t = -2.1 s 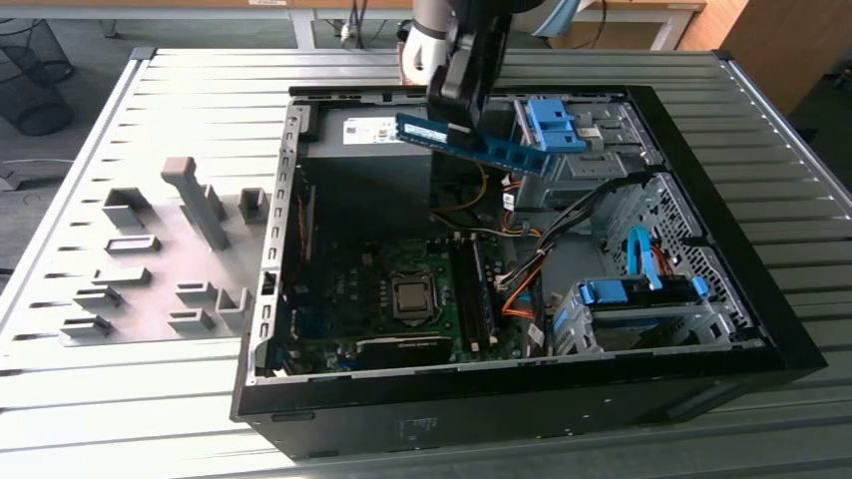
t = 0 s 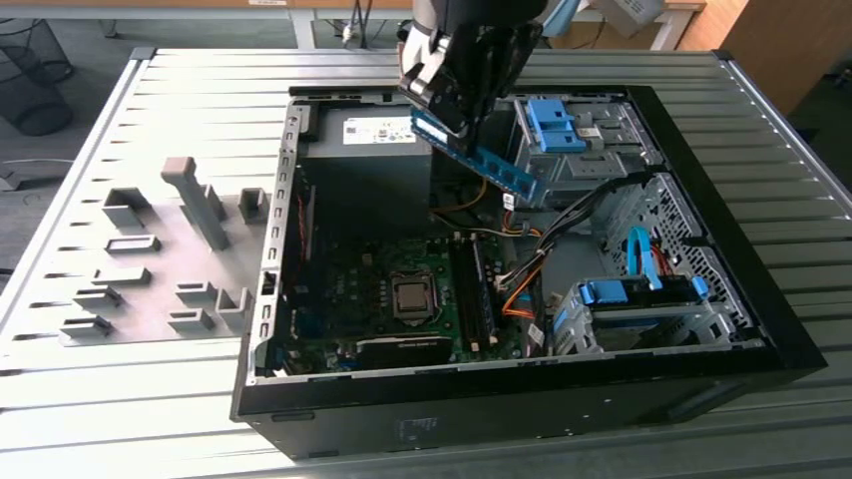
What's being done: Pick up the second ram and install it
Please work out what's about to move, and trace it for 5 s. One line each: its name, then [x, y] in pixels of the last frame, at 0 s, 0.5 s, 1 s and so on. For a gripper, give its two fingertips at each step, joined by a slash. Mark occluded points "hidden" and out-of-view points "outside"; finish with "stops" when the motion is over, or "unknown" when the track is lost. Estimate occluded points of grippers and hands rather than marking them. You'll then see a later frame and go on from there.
blue RAM stick: [473, 154] [473, 159] [473, 164] [473, 169] [473, 172] [473, 176] [472, 178] [470, 180] [469, 182] stops

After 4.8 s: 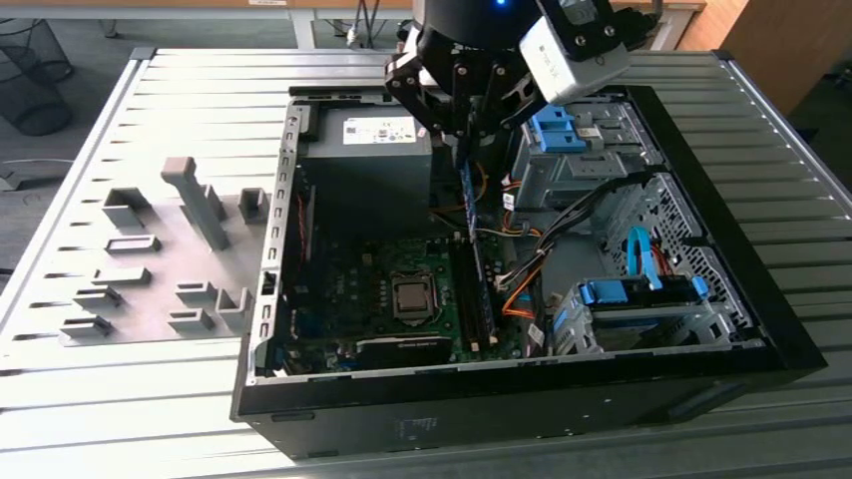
blue RAM stick: [466, 184] [465, 189] [465, 194] [465, 196] [465, 197] [465, 198] [465, 199] [464, 202] [464, 206] [463, 209] [463, 213]
gripper: [466, 171]/[461, 171] [465, 175]/[461, 175] [464, 181]/[460, 181] [463, 185]/[459, 185] [463, 186]/[459, 186] [463, 186]/[459, 186] [463, 186]/[459, 186] [463, 186]/[459, 186] [462, 188]/[458, 188] [462, 194]/[458, 194] [461, 200]/[457, 200]

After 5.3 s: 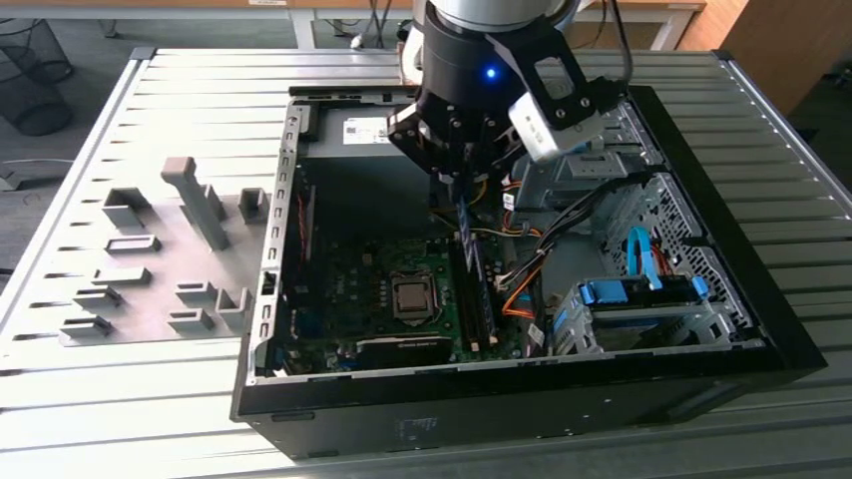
blue RAM stick: [463, 216] [463, 218] [463, 218] [463, 218] [464, 222] [465, 225] [466, 229] [470, 230] [471, 235] [469, 241] [467, 247]
gripper: [461, 202]/[456, 202] [460, 205]/[456, 205] [460, 206]/[456, 206] [460, 206]/[456, 206] [460, 206]/[456, 206] [459, 209]/[455, 209] [460, 215]/[456, 215] [467, 220]/[464, 221] [467, 226]/[464, 226] [466, 231]/[462, 231] [464, 235]/[461, 235]

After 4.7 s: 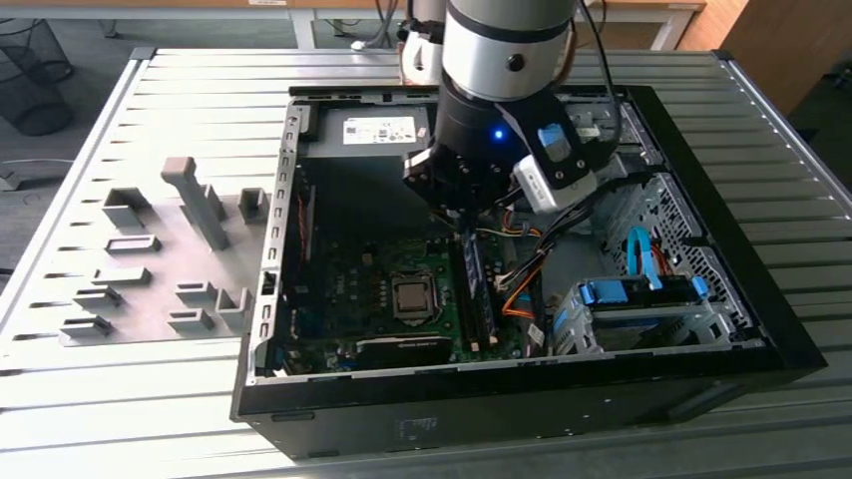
blue RAM stick: [469, 243] [467, 250] [465, 253] [465, 254] [465, 257] [465, 259] [465, 262] [466, 264] [465, 269] stops
gripper: [465, 232]/[461, 232] [464, 237]/[460, 237] [463, 242]/[459, 242] [463, 242]/[459, 242] [463, 243]/[459, 243] [462, 243]/[459, 243] [461, 249]/[458, 249] [463, 253]/[460, 254] [463, 258]/[459, 258] stops

